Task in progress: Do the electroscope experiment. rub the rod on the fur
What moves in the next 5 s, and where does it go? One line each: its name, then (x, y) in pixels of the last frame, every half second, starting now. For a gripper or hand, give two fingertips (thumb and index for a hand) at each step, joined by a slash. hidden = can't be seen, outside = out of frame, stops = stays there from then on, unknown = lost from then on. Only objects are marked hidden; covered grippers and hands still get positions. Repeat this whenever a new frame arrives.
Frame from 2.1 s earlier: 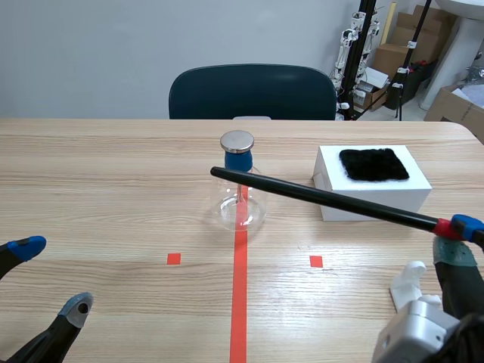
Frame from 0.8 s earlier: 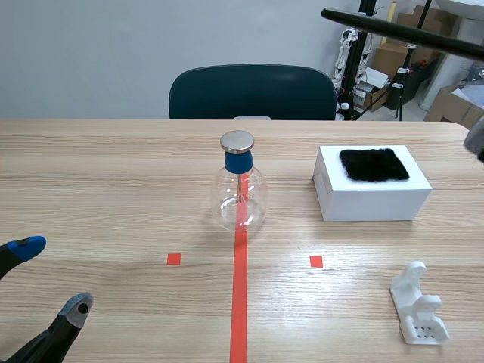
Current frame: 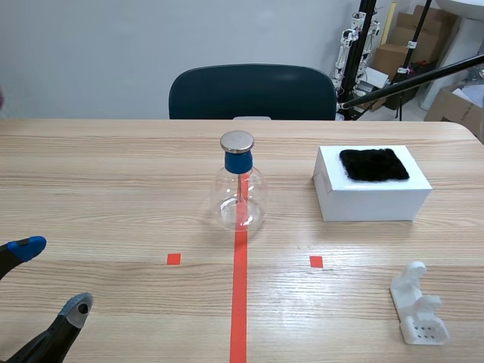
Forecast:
black rod with red handle: (436, 74) (450, 98) (444, 126) (445, 132) (445, 138) (453, 139) (447, 141) (440, 140) (448, 142) (431, 141) (420, 143)
human hand on the left: outside outside outside outside (115, 90)/(116, 105) (153, 100)/(152, 111) (180, 97)/(176, 106) (212, 75)/(202, 84) (250, 64)/(239, 70) (258, 65)/(248, 69) (262, 68)/(251, 73)
human hand on the right: outside (50, 93)/(58, 101) (82, 85)/(87, 88) (135, 64)/(139, 69) (187, 43)/(191, 49) outside (281, 39)/(282, 48) (328, 61)/(326, 70) (370, 67)/(366, 76) (376, 67)/(374, 75) (368, 65)/(365, 73)

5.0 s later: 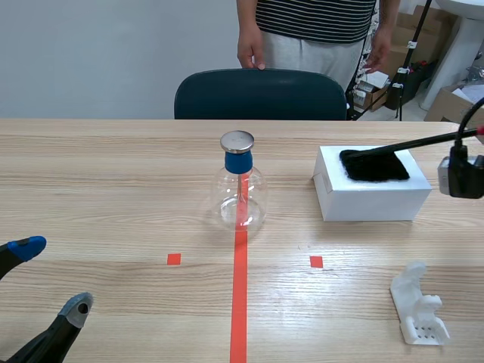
black rod with red handle: (420, 143) (461, 148) (416, 146) (450, 148) (446, 146) (447, 141) (452, 137) (456, 132) (439, 116) (417, 98) (386, 134)
human hand on the left: (262, 68)/(251, 73) (240, 67)/(230, 73) (143, 64)/(146, 74) (109, 57)/(114, 66) outside outside outside outside outside outside outside
human hand on the right: (368, 65)/(365, 73) (343, 64)/(340, 73) (275, 68)/(281, 77) (234, 61)/(245, 65) outside outside outside (52, 92)/(62, 102) outside outside outside

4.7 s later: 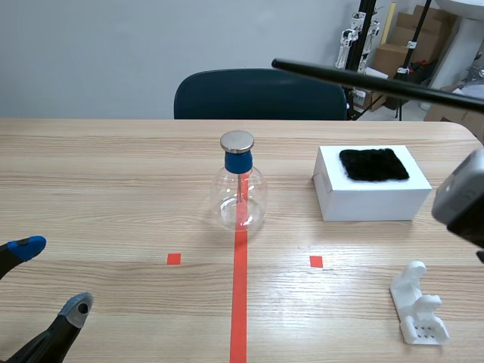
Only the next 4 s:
black rod with red handle: (408, 91) (371, 163) (327, 222) (304, 216) (312, 207) (319, 200) (326, 198) stops
robot's right gripper: outside outside (454, 237)/(466, 224) (450, 206)/(464, 192) (450, 202)/(464, 188) (479, 193)/outside (482, 191)/outside stops

